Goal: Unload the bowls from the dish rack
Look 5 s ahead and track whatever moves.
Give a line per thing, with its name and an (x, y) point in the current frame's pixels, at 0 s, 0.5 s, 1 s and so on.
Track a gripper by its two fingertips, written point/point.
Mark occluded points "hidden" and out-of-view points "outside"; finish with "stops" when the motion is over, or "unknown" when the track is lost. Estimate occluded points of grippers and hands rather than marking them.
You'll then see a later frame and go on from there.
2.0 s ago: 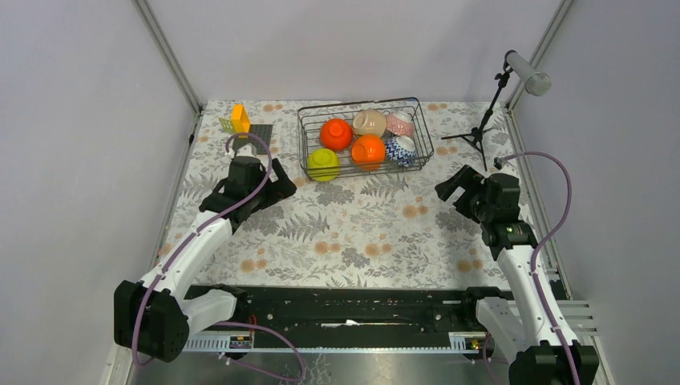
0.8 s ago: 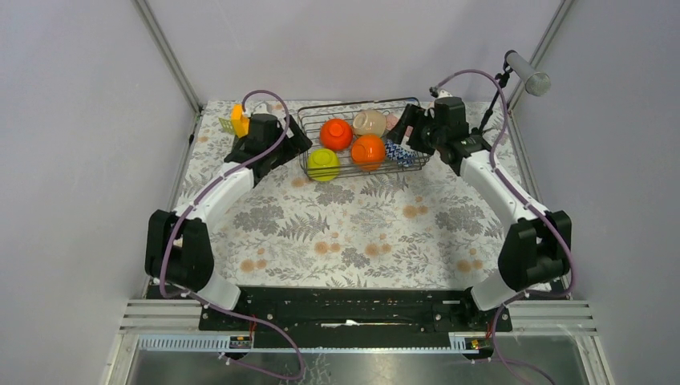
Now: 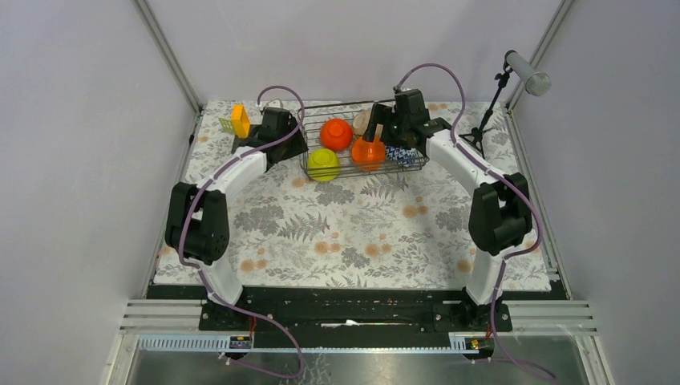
orange bowl with white interior: (368, 152) (368, 152) (368, 153) (366, 152) (362, 149) (358, 144) (354, 137) (346, 130) (339, 127) (337, 131) (328, 136)
robot's left gripper: (291, 151)/(305, 146) (299, 156)/(301, 156) (300, 156)/(301, 156) (290, 155)/(304, 152) (292, 150)/(306, 147) (300, 150)/(315, 146) (301, 141)/(317, 133) (316, 137)/(317, 128) (326, 136)/(320, 130) (327, 135)/(324, 133) (327, 132)/(327, 132)
robot's right gripper: (364, 138)/(389, 143) (364, 145)/(389, 150) (363, 148)/(388, 152) (360, 151)/(381, 153) (359, 151)/(378, 153) (355, 136)/(373, 137) (354, 136)/(371, 140) (354, 127)/(360, 134) (352, 125)/(355, 133) (351, 129)/(352, 138) (349, 131)/(351, 144)

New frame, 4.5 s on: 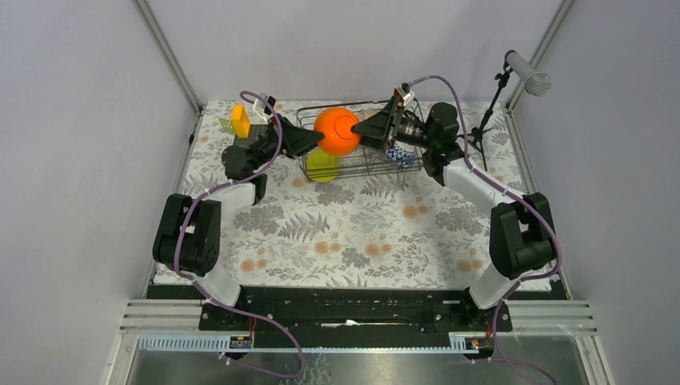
orange bowl with white interior: (337, 131) (327, 137) (311, 147) (265, 180) (238, 199) (235, 199) (238, 184) stops
robot's left gripper: (326, 134)/(325, 133) (328, 132)/(327, 132) (316, 138)/(316, 138) (278, 167)/(279, 167) (252, 186)/(253, 186) (249, 189)/(249, 189) (250, 176)/(252, 175) (251, 173)/(259, 170) (265, 168)/(276, 161) (280, 167)/(291, 159) (284, 162)/(294, 155)
robot's right gripper: (351, 129)/(352, 138) (349, 132)/(351, 144) (351, 132)/(364, 140) (353, 116)/(374, 124) (337, 117)/(360, 123) (344, 130)/(368, 133) (343, 137)/(368, 138) (324, 150)/(347, 149) (323, 156)/(347, 155) (327, 159)/(343, 159) (334, 154)/(335, 154)

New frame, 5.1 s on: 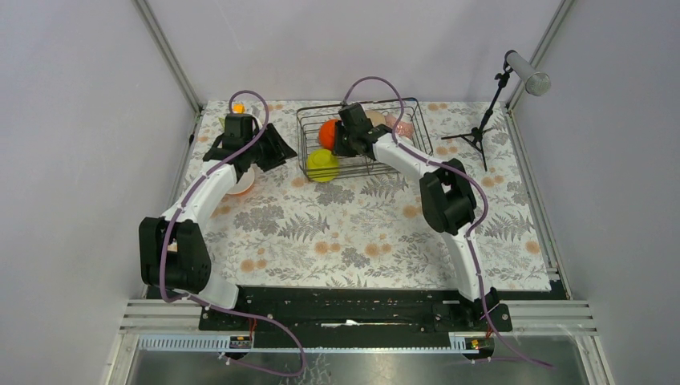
robot's left gripper: (285, 160)/(296, 153) (283, 160)/(296, 152) (277, 161)/(293, 151) (277, 163)/(293, 153) (281, 162)/(297, 152) (291, 159)/(306, 148) (302, 148)/(317, 136) (313, 144)/(327, 137) (300, 144)/(317, 139) (287, 146)/(304, 140) (285, 152)/(301, 145)
robot's right gripper: (332, 152)/(338, 153) (316, 147)/(342, 146) (311, 162)/(337, 157) (320, 158)/(343, 157) (325, 153)/(348, 155) (333, 145)/(351, 152) (337, 142)/(352, 149) (339, 139)/(358, 144) (333, 148)/(355, 153) (330, 156)/(354, 161) (326, 155)/(349, 162)

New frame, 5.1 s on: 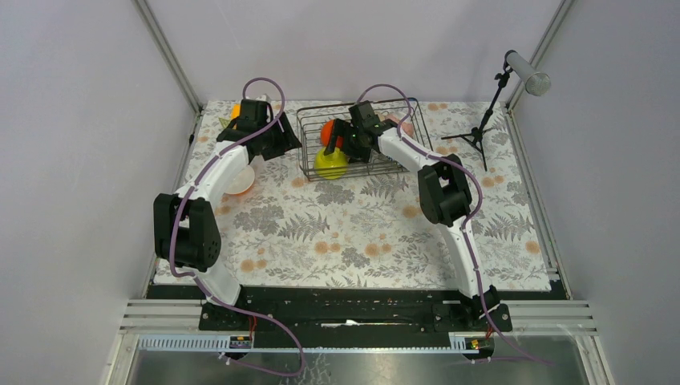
yellow-green bowl: (330, 163) (327, 162) (323, 159) (324, 157) (325, 153) (327, 143) (325, 134) (320, 126) (318, 124) (316, 125) (306, 138)
robot's left gripper: (284, 152)/(301, 145) (284, 152)/(300, 144) (281, 153)/(297, 146) (280, 153)/(297, 146) (280, 153)/(297, 146) (280, 153)/(299, 143) (286, 151)/(298, 133) (297, 125)/(294, 112) (298, 129)/(296, 115) (302, 124)/(298, 115) (304, 122)/(304, 122)
robot's right gripper: (326, 154)/(349, 162) (324, 153)/(346, 162) (320, 151)/(339, 160) (322, 149)/(339, 155) (325, 146)/(341, 151) (327, 136)/(343, 141) (336, 117)/(350, 125) (330, 117)/(338, 126) (328, 113)/(335, 122) (326, 116)/(333, 125) (324, 116)/(331, 126)

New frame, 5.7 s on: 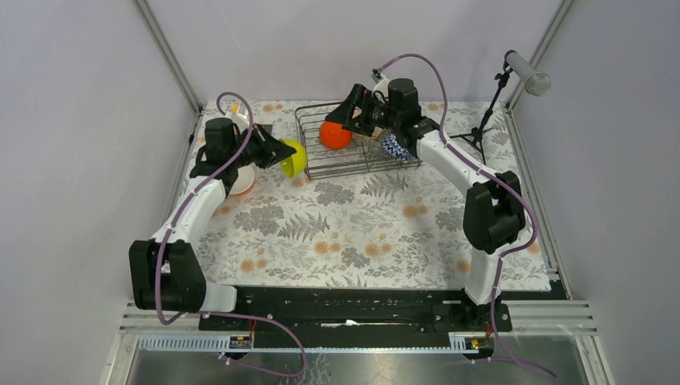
yellow-green bowl: (292, 157) (270, 192) (254, 207) stops
robot's left gripper: (295, 150)/(296, 150) (283, 189)/(284, 188) (270, 201)/(271, 200) (267, 204)/(274, 201) (276, 177)/(287, 173) (280, 168)/(294, 162) (278, 176)/(292, 171) (276, 177)/(291, 172) (274, 177)/(289, 172) (274, 176)/(288, 170) (269, 177)/(284, 172)
robot's right gripper: (326, 119)/(342, 126) (323, 123)/(344, 127) (324, 132)/(347, 132) (323, 135)/(347, 133) (322, 134)/(347, 129) (323, 129)/(347, 123) (324, 128)/(346, 122) (324, 130)/(345, 126) (323, 135)/(342, 132) (322, 136)/(344, 134) (321, 128)/(345, 127)

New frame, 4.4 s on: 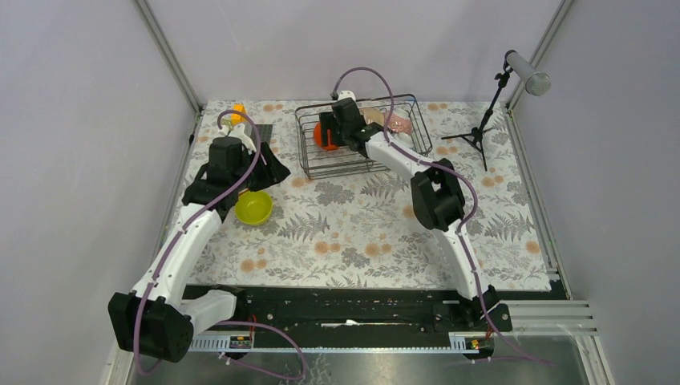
robot's left gripper: (274, 176)/(289, 171) (270, 178)/(285, 172) (265, 179)/(281, 173) (262, 181)/(278, 175) (258, 180)/(275, 174) (259, 185)/(275, 177) (262, 179)/(278, 172) (265, 177)/(281, 168) (257, 175)/(280, 161) (260, 175)/(283, 160) (266, 174)/(289, 161)
robot's right gripper: (322, 139)/(343, 137) (321, 127)/(345, 126) (314, 121)/(339, 120) (313, 122)/(339, 123) (314, 131)/(340, 130) (314, 133)/(339, 132) (314, 136)/(341, 135) (315, 135)/(341, 135) (314, 131)/(341, 131) (315, 120)/(341, 123) (318, 126)/(344, 127)

